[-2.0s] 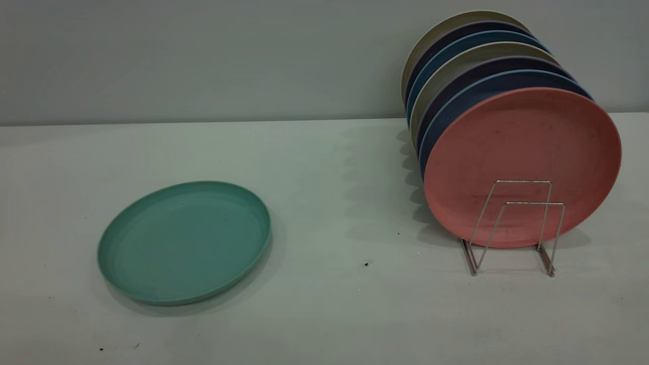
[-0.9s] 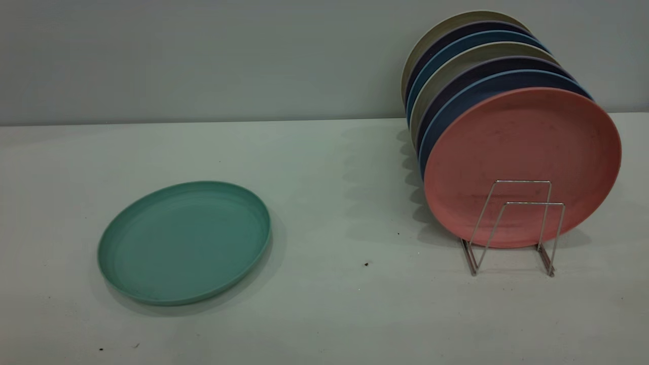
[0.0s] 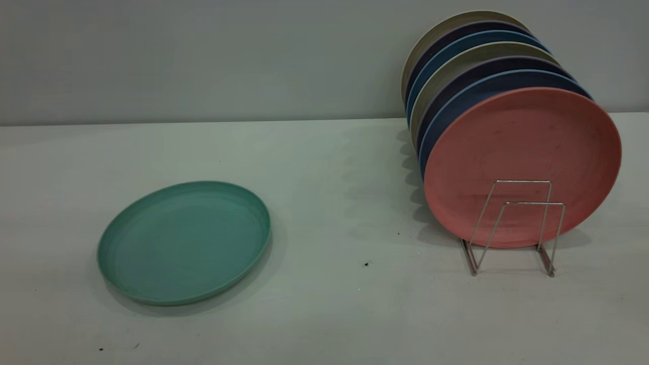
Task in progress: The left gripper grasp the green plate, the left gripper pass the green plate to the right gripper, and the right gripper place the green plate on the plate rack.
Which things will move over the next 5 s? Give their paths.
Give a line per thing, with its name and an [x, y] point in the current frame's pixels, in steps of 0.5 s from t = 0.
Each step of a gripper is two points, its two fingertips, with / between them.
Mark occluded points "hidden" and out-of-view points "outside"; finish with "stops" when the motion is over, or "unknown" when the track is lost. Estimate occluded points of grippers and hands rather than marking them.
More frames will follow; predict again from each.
green plate: [185, 243] [185, 243] [185, 243] [185, 243] [185, 243] [188, 242] [201, 244] [211, 237] [227, 227] [267, 208] [288, 201]
robot's left gripper: outside outside outside/[19, 127] [74, 199]/[112, 196] [105, 233]/[137, 230] [121, 238]/[149, 234] [135, 243]/[154, 240] [145, 236]/[147, 236] [180, 192]/[181, 192] [222, 158]/[223, 159] [242, 157]/[243, 157]
robot's right gripper: outside outside [379, 125]/[419, 114] [306, 162]/[349, 151] [306, 165]/[349, 154] [338, 199]/[378, 189] [358, 224]/[396, 214] [358, 218]/[396, 210] [358, 168]/[388, 166] [352, 177]/[379, 173] [336, 163]/[361, 164]

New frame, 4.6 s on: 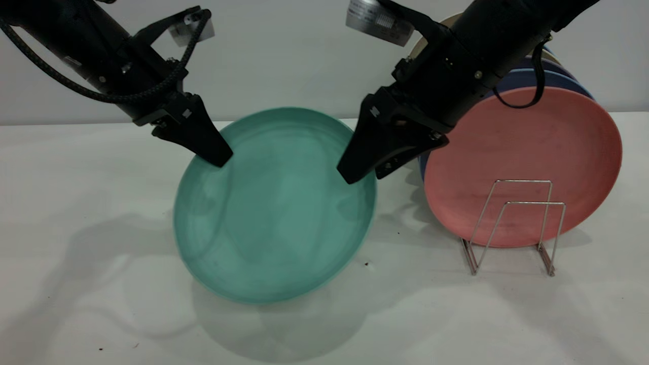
green plate: [275, 205] [291, 200] [308, 195] [311, 198] [327, 190] [379, 161] [463, 114] [526, 85] [537, 94] [536, 114] [523, 139]
robot's left gripper: [225, 158]/[226, 158] [245, 154]/[246, 155] [259, 147]/[260, 147] [261, 141]/[270, 143] [216, 140]/[235, 143] [160, 104]/[178, 106] [152, 105]/[170, 106] stops
robot's right gripper: [348, 174]/[374, 171] [337, 163]/[360, 163] [351, 157]/[358, 157] [350, 158]/[355, 158] [366, 152]/[370, 150] [408, 138]/[411, 136] [493, 14]/[494, 8] [562, 40]/[563, 32] [551, 39]/[552, 31] [550, 60]/[550, 53] [537, 100]/[537, 93]

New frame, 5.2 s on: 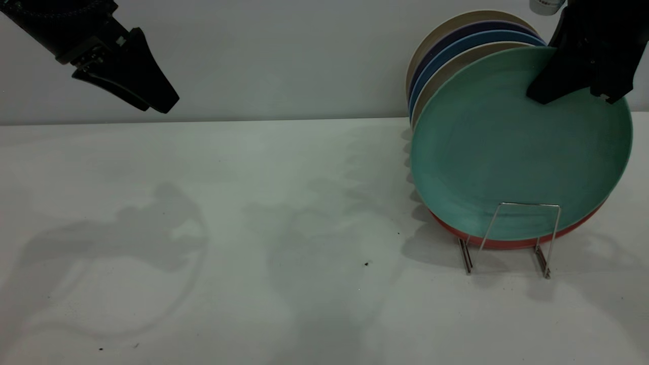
green plate: [521, 144] [515, 171] [521, 186] [529, 189] stops
robot's left gripper: [152, 102]/[171, 104] [152, 102]/[171, 104] [151, 103]/[170, 105] [74, 16]/[98, 14] outside outside outside outside outside outside outside
robot's right gripper: [537, 100]/[537, 93] [535, 114]/[537, 89] [548, 88]/[550, 62] outside outside outside outside outside outside outside outside

